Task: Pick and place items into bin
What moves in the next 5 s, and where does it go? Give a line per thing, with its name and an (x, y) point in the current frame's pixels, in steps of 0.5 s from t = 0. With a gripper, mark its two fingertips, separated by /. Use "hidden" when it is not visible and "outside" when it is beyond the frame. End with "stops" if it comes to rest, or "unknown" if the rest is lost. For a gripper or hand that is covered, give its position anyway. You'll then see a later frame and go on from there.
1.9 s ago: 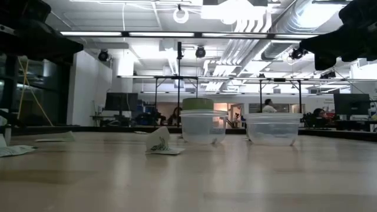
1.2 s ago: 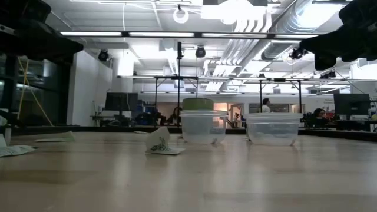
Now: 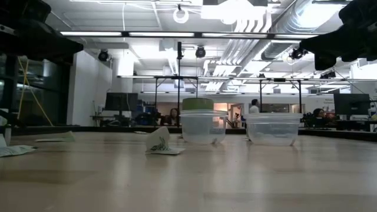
robot's left gripper: (82, 48)/(79, 47) (82, 48)/(79, 47) (82, 48)/(79, 47) (82, 43)/(80, 42) (83, 39)/(80, 37) (88, 43)/(86, 42) stops
robot's right gripper: (302, 46)/(301, 46) (302, 46)/(301, 46) (302, 46)/(301, 46) (301, 38)/(300, 38) (308, 13)/(301, 20) outside/(299, 14) (339, 20)/(309, 41) outside outside outside outside

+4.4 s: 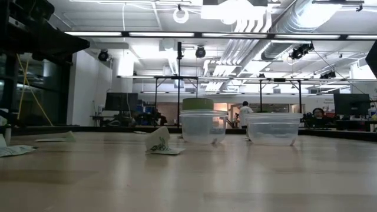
pale printed sachet: hidden hidden hidden hidden (263, 106) (266, 120) (270, 137) stops
robot's right gripper: outside outside outside (293, 97)/(293, 97) (261, 100)/(261, 100) (250, 87)/(255, 87) (246, 93)/(253, 95) (250, 102)/(259, 105) (275, 121)/(288, 124) (279, 127)/(293, 128) (278, 138)/(291, 138)

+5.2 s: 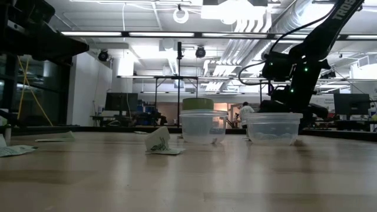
small white sachet: hidden hidden hidden (251, 92) (265, 93) (266, 117) (267, 136) stops
robot's right gripper: (279, 138)/(290, 137) (282, 138)/(287, 137) (263, 121)/(263, 121) (259, 93)/(259, 93) (270, 89)/(270, 92) (253, 94)/(259, 94) (250, 119)/(257, 117) (256, 133)/(263, 130) (257, 135)/(263, 134) (260, 136)/(264, 136) (263, 135)/(265, 135)

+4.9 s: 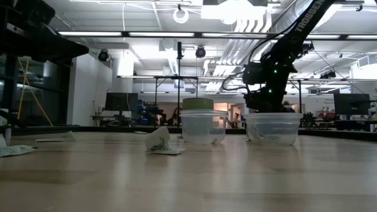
thin paper sachet: hidden hidden (234, 101) (249, 113) (263, 125) (278, 137) stops
off-white paper sachet: (251, 138) (251, 138) (251, 138) (251, 138) (251, 138) (251, 138) (251, 138) (251, 138) (251, 138) (254, 128) (253, 100)
robot's right gripper: (262, 135)/(264, 135) (257, 132)/(257, 132) (233, 100)/(233, 100) (264, 94)/(264, 94) (268, 100)/(265, 101) (240, 103)/(241, 104) (246, 124)/(245, 126) (249, 127)/(248, 131) (256, 133)/(255, 136) (267, 129)/(267, 129) (250, 95)/(250, 95)

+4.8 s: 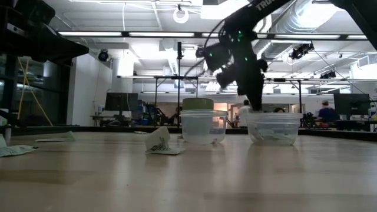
off-white paper sachet: (256, 113) (249, 81) (278, 105) (279, 123) (276, 132) stops
robot's left gripper: (87, 51)/(85, 50) (87, 51)/(85, 50) (87, 51)/(85, 50) (87, 52)/(85, 51) (87, 52)/(85, 51) (87, 52)/(85, 51) (93, 34)/(87, 29) (103, 29)/(81, 13) (136, 52)/(113, 34) (161, 91)/(145, 71) (164, 123)/(156, 107)
robot's right gripper: (261, 111)/(261, 111) (254, 82)/(254, 82) (282, 101)/(282, 101) (267, 104)/(263, 107) (250, 67)/(247, 71) (283, 53)/(280, 57) (286, 59)/(283, 62) (284, 66)/(282, 69) (286, 74)/(283, 76) (289, 84)/(286, 86) (289, 86)/(287, 87)

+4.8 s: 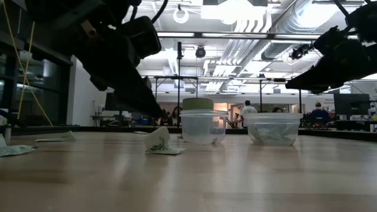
folded green-lettered wrapper: (161, 143) (161, 143) (161, 143) (162, 143) (162, 144) (174, 125) (200, 99) (202, 101) (202, 120) (204, 136) (204, 136)
robot's left gripper: (162, 115)/(151, 99) (161, 137)/(156, 123) (162, 137)/(158, 122) (163, 146)/(161, 134) (169, 149)/(167, 142) (183, 125)/(182, 124) (209, 90)/(208, 90) (206, 97)/(205, 97) (198, 101)/(193, 104) (89, 109)/(81, 109) (69, 135)/(61, 137)

